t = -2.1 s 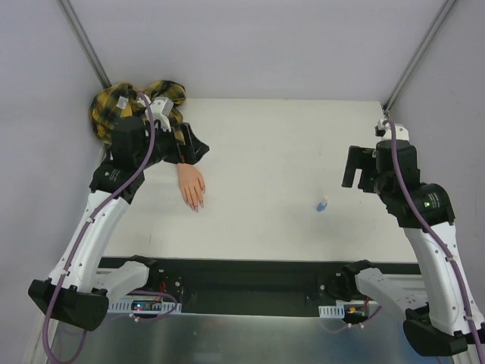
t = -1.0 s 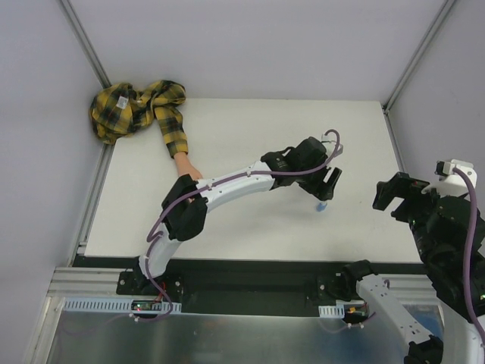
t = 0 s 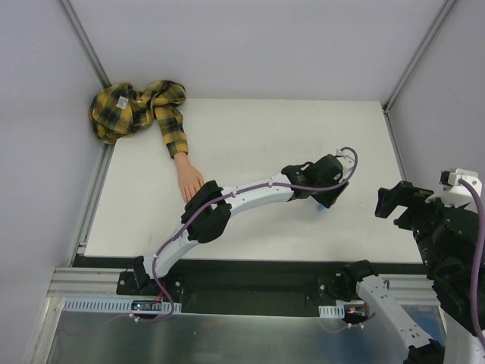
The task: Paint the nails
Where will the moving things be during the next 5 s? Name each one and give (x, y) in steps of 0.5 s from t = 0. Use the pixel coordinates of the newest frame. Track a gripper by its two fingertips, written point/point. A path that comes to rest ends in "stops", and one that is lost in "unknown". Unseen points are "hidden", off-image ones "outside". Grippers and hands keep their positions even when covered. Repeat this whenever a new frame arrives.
blue nail polish bottle: (321, 206) (321, 206) (321, 206) (303, 205) (258, 201) (253, 205) (252, 202) (245, 195) hidden (252, 190) (250, 198)
white brush cap: hidden hidden hidden hidden (249, 190) (249, 194) (248, 192) (241, 186) hidden (246, 180) (245, 187)
robot's left gripper: (325, 195)/(334, 203) (326, 196)/(333, 202) (325, 198)/(331, 203) (308, 198)/(310, 200) (253, 187)/(254, 189) (252, 193)/(253, 195) (251, 190)/(252, 192) (244, 182)/(246, 184) (230, 165)/(236, 165) (217, 161)/(234, 173) (245, 174)/(249, 187)
robot's right gripper: (382, 188)/(420, 196) (382, 189)/(419, 197) (380, 190)/(417, 197) (363, 189)/(398, 193) (284, 200)/(298, 184) (255, 213)/(258, 191) (247, 211)/(249, 197) (243, 201)/(244, 198) (242, 179)/(246, 175) (250, 195)/(252, 190) (247, 206)/(247, 202)

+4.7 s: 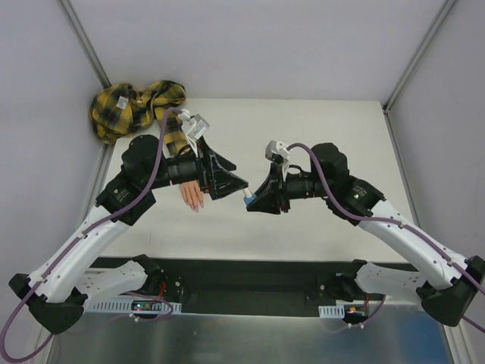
blue nail polish bottle: (251, 200) (249, 196) (246, 185) (243, 186) (241, 194) (237, 190) (233, 176) (251, 174) (248, 187) (242, 175) (244, 174)
white brush cap: (246, 190) (245, 183) (242, 174) (237, 177) (233, 184) (229, 176) (228, 165) (243, 162) (241, 173) (236, 164) (237, 164)
robot's left gripper: (237, 167)/(248, 182) (248, 177)/(250, 188) (242, 167)/(244, 168) (221, 163)/(243, 165) (232, 174)/(240, 187) (241, 181)/(242, 182) (229, 159)/(232, 158) (215, 158)/(232, 164) (243, 166)/(245, 173) (235, 153)/(236, 154) (223, 156)/(242, 157)
robot's right gripper: (248, 206)/(248, 202) (246, 203)/(246, 198) (244, 185)/(248, 181) (242, 188)/(246, 183) (239, 200)/(240, 195) (237, 199)/(238, 194) (234, 173)/(239, 169) (247, 179)/(250, 174) (244, 194)/(245, 189) (240, 171)/(245, 167) (253, 170)/(257, 165)

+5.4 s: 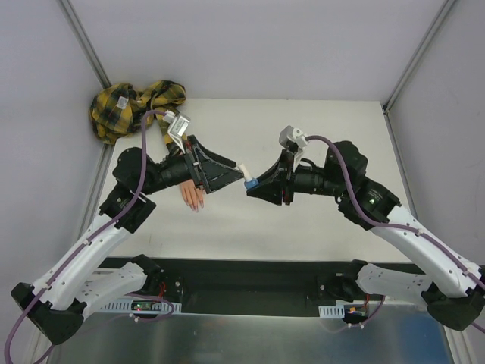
blue nail polish bottle: (252, 184) (243, 177) (238, 170) (255, 162) (251, 172) (246, 180) (240, 165) (244, 174) (244, 189) (240, 177) (243, 171)
white brush cap: (245, 171) (236, 164) (230, 156) (249, 149) (245, 158) (239, 166) (232, 151) (235, 161) (235, 175) (233, 165) (235, 158)
robot's left gripper: (236, 162)/(242, 171) (242, 172)/(242, 176) (233, 159)/(234, 159) (221, 156)/(240, 159) (237, 158)/(242, 170) (247, 167)/(247, 168) (236, 151)/(238, 151) (226, 155)/(240, 162) (239, 169)/(242, 180) (234, 160)/(235, 160) (231, 155)/(237, 158)
robot's right gripper: (248, 190)/(250, 185) (240, 194)/(240, 189) (235, 172)/(240, 168) (251, 167)/(255, 163) (244, 188)/(244, 184) (243, 189)/(242, 185) (238, 167)/(244, 163) (246, 173)/(249, 169) (241, 196)/(241, 192) (234, 178)/(239, 173) (240, 174)/(245, 169)

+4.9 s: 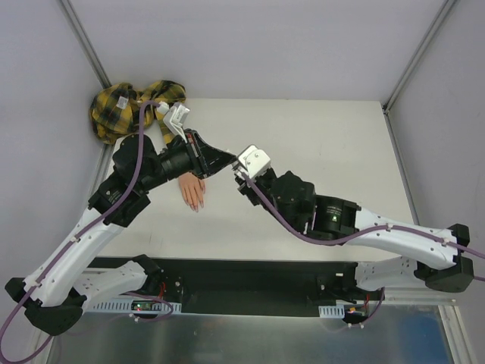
blue nail polish bottle: (240, 171) (252, 173) (242, 184) (239, 174) (242, 172) (246, 185) (245, 191) (242, 186) (243, 180) stops
white brush cap: (232, 158) (244, 161) (233, 171) (231, 163) (234, 162) (238, 172) (235, 178) (231, 174) (229, 167) stops
robot's left gripper: (233, 155)/(235, 155) (225, 157)/(237, 166) (239, 167)/(240, 171) (229, 150)/(231, 151) (222, 150)/(238, 153) (229, 158)/(239, 169) (237, 174)/(240, 179) (232, 166)/(234, 166) (228, 160)/(229, 160) stops
robot's right gripper: (238, 172)/(243, 167) (247, 178)/(250, 172) (238, 192)/(239, 186) (235, 170)/(240, 165) (238, 173)/(242, 168) (243, 194)/(244, 189) (242, 197)/(244, 192) (240, 191)/(243, 186) (241, 185)/(245, 180) stops

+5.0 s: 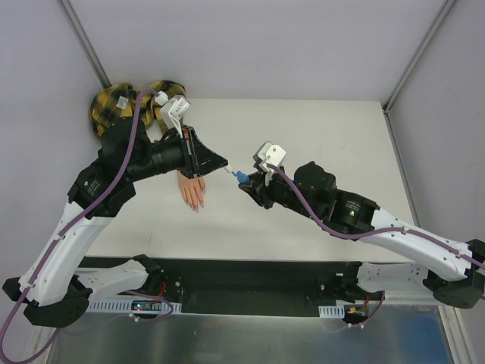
blue nail polish bottle: (243, 179) (249, 180) (276, 152) (287, 132) (299, 137) stops
white brush cap: (227, 167) (222, 165) (208, 193) (196, 200) (194, 195) (197, 197) stops
robot's left gripper: (226, 160)/(227, 160) (218, 156)/(220, 157) (206, 186)/(208, 186) (191, 194)/(193, 193) (191, 190)/(193, 189) (195, 190)/(196, 190) stops
robot's right gripper: (241, 183)/(245, 178) (246, 185)/(250, 180) (271, 155)/(276, 151) (281, 139)/(287, 135) (294, 138)/(300, 135) stops

